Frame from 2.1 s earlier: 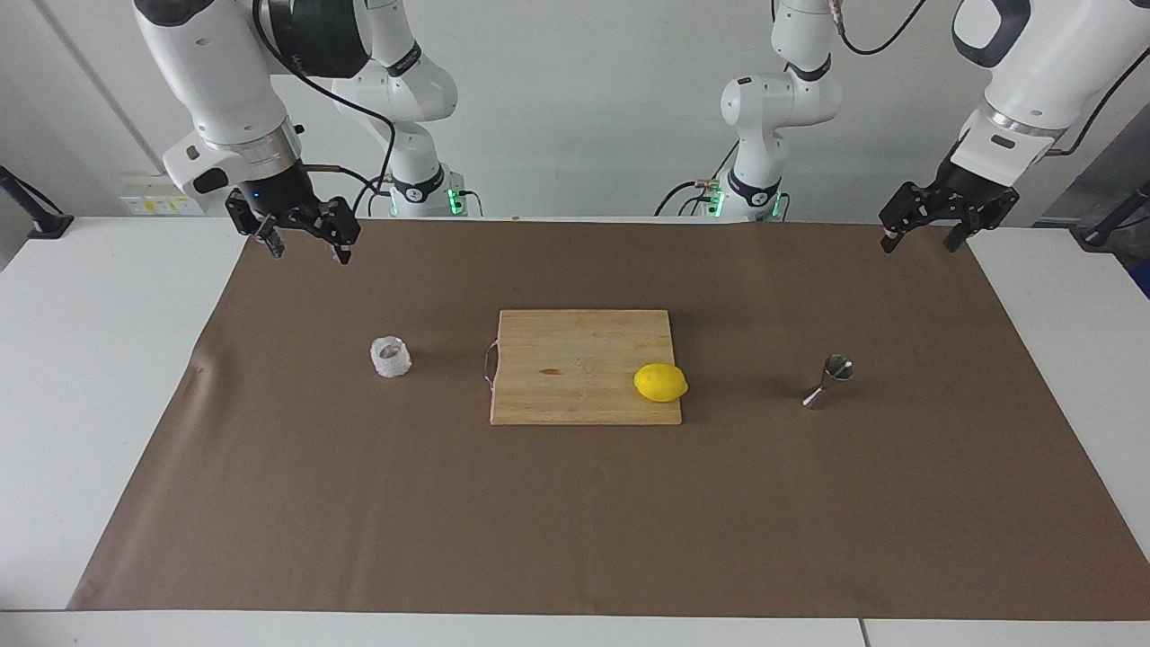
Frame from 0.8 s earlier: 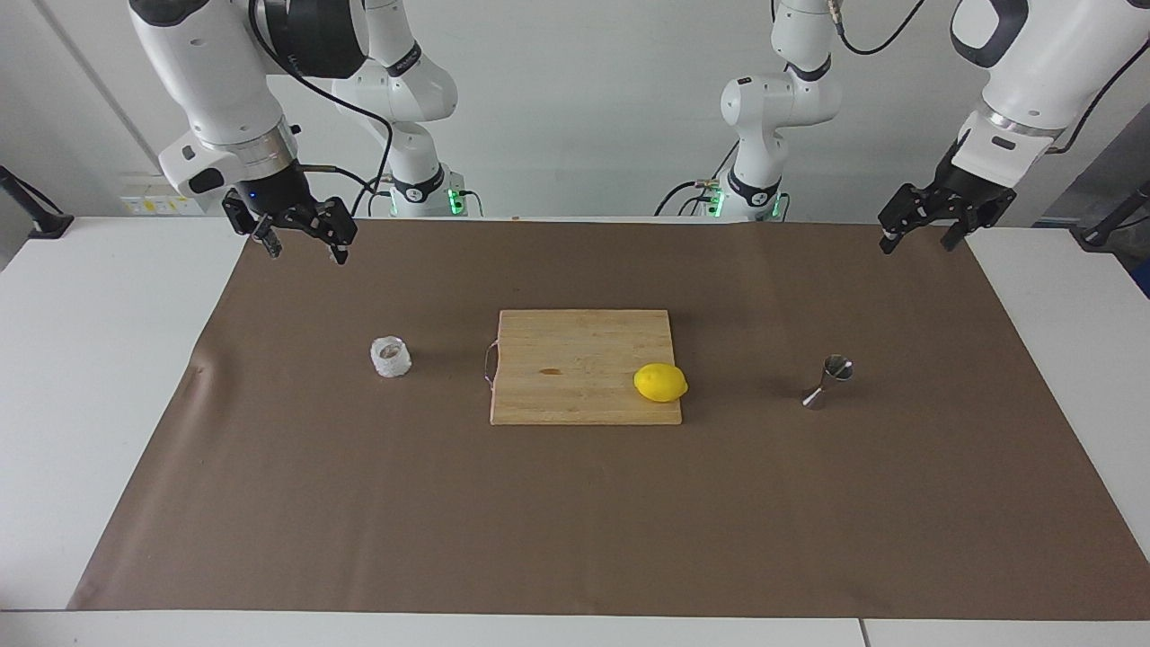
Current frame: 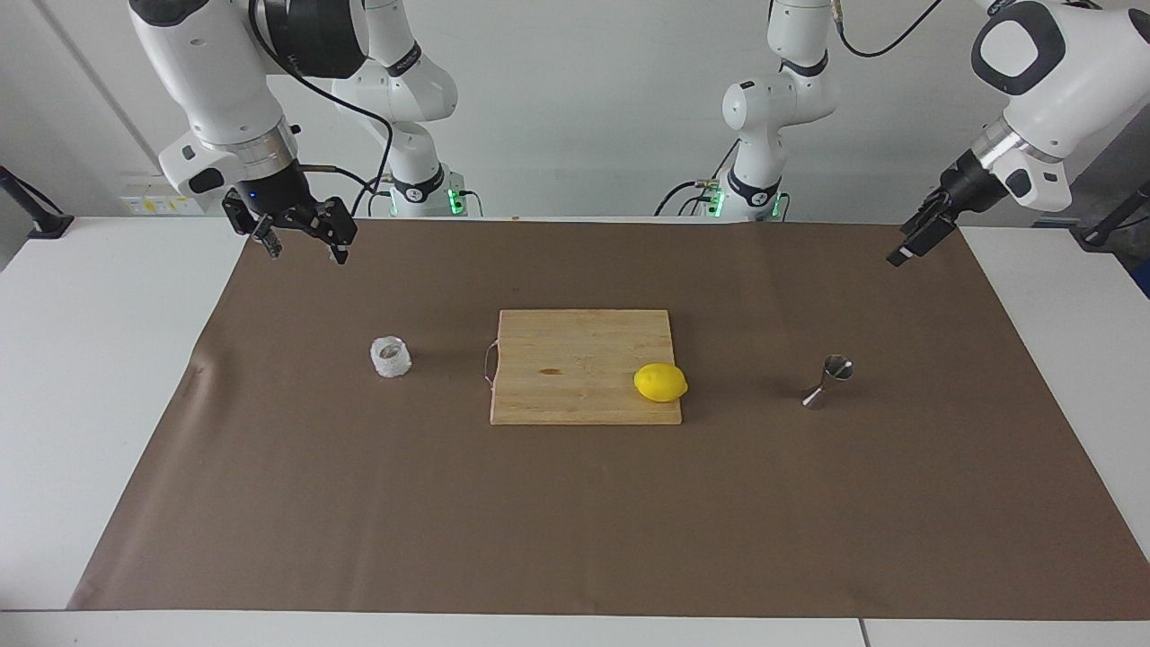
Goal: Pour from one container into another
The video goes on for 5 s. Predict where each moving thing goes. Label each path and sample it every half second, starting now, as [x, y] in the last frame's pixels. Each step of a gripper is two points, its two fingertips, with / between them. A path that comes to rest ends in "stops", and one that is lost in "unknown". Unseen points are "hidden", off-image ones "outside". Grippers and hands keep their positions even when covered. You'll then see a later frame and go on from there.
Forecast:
robot's left gripper: [895, 260]/[908, 233] [889, 316]/[883, 285] [904, 378]/[877, 341] [864, 390]/[837, 349] [857, 388]/[832, 347] [848, 389]/[825, 347] [851, 389]/[827, 348] [848, 390]/[825, 351] [850, 391]/[827, 353] [850, 394]/[827, 358] [845, 393]/[827, 365]

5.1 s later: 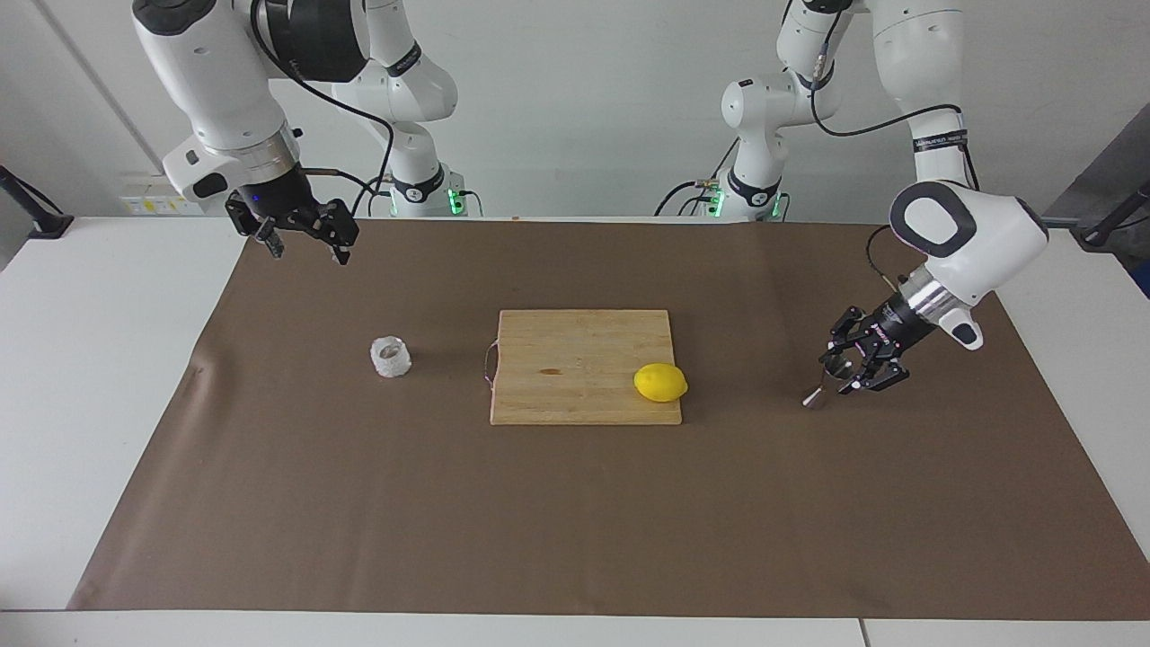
metal jigger: [827, 381] [827, 381] [829, 384] [831, 381] [823, 371] [769, 360] [676, 346] [593, 338] [571, 345] [560, 342] [557, 342]
robot's left gripper: [845, 393]/[827, 365] [845, 392]/[827, 365] [841, 389]/[829, 370] [838, 383]/[830, 368] [828, 375]/[820, 359] [781, 365]/[773, 349] [672, 356]/[667, 340] [582, 336]/[579, 321] [561, 352]/[558, 338] [550, 348]/[547, 335] [553, 358]/[547, 327]

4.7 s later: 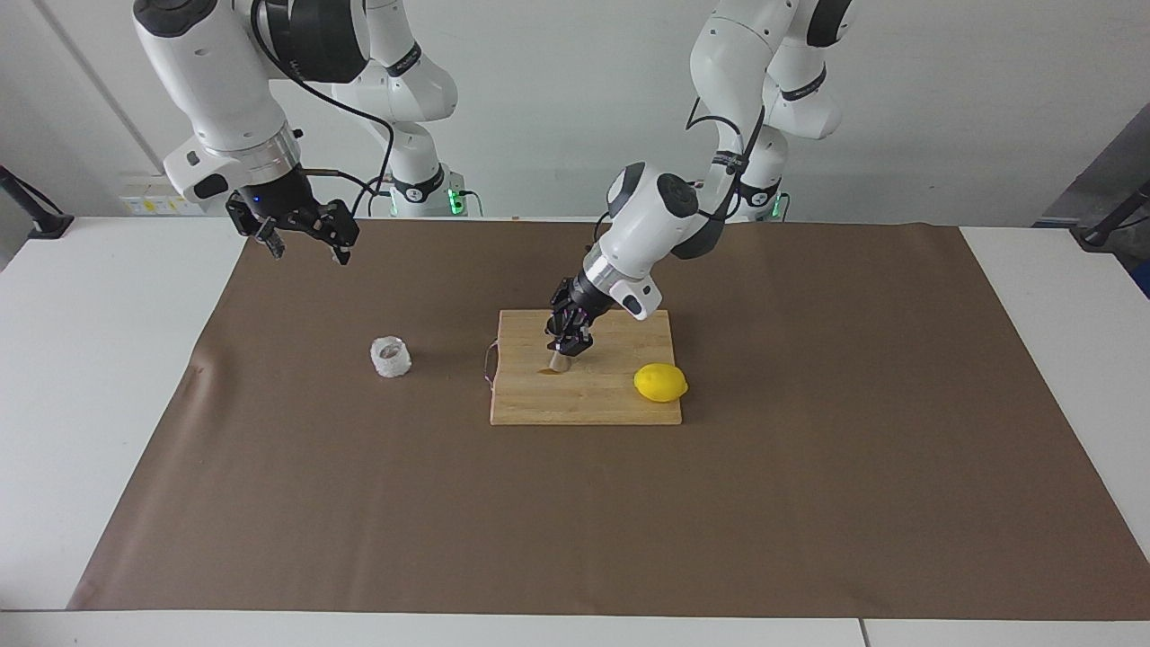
robot's left gripper: [550, 351]/[547, 336] [559, 357]/[551, 316] [650, 350]/[640, 307] [776, 335]/[774, 296] [840, 312]/[862, 284] [855, 297]/[907, 289] [883, 258]/[940, 256] [886, 245]/[944, 242] [880, 234]/[939, 232] stops
robot's right gripper: [283, 253]/[344, 259] [283, 253]/[344, 259] [285, 254]/[346, 260] [291, 270]/[354, 263] [305, 303]/[359, 274] [328, 330]/[365, 290] [346, 354]/[369, 313] [357, 371]/[373, 331] [371, 377]/[386, 337] [390, 379]/[402, 339] [389, 379]/[402, 340]

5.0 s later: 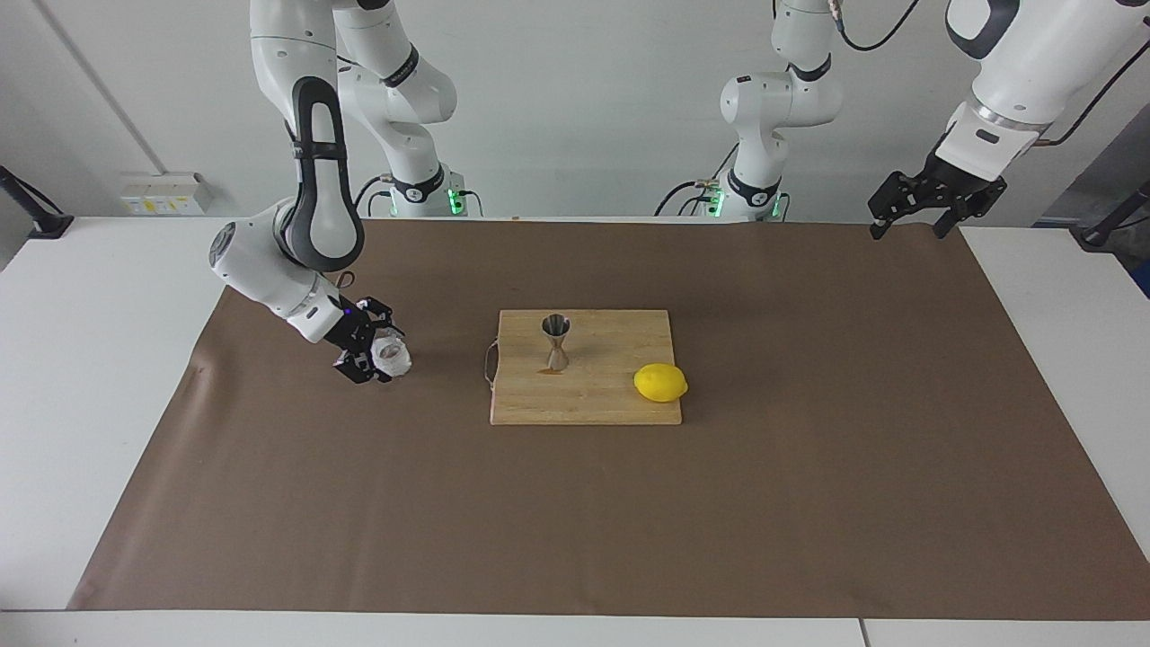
small white cup: [390, 356] [393, 354] [402, 355] [429, 351] [461, 345] [491, 336] [517, 327] [520, 325] stops
robot's right gripper: [389, 379]/[401, 340] [396, 373]/[403, 351] [400, 375]/[406, 353] [436, 372]/[443, 349] [464, 365]/[470, 342] [496, 355]/[502, 332] [514, 348]/[520, 326] [513, 348]/[520, 327] [521, 345]/[526, 325] stops

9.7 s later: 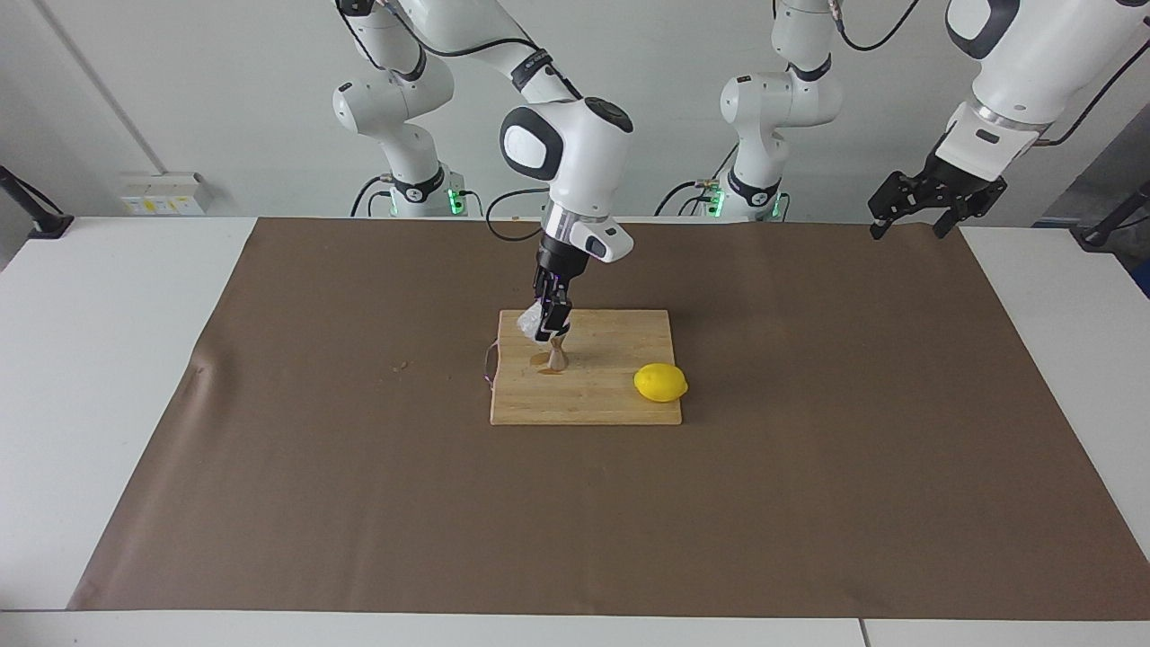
small white cup: [537, 320] [512, 331] [474, 340] [430, 350] [421, 351] [414, 350] [393, 351] [368, 351] [356, 350] stops
robot's right gripper: [541, 340]/[537, 322] [509, 352]/[507, 330] [477, 361]/[477, 337] [424, 370]/[428, 345] [422, 371]/[427, 348] [417, 370]/[421, 348] [405, 371]/[408, 349] [373, 371]/[378, 349] [357, 370]/[363, 349] [354, 375]/[363, 341] [333, 369]/[353, 329]

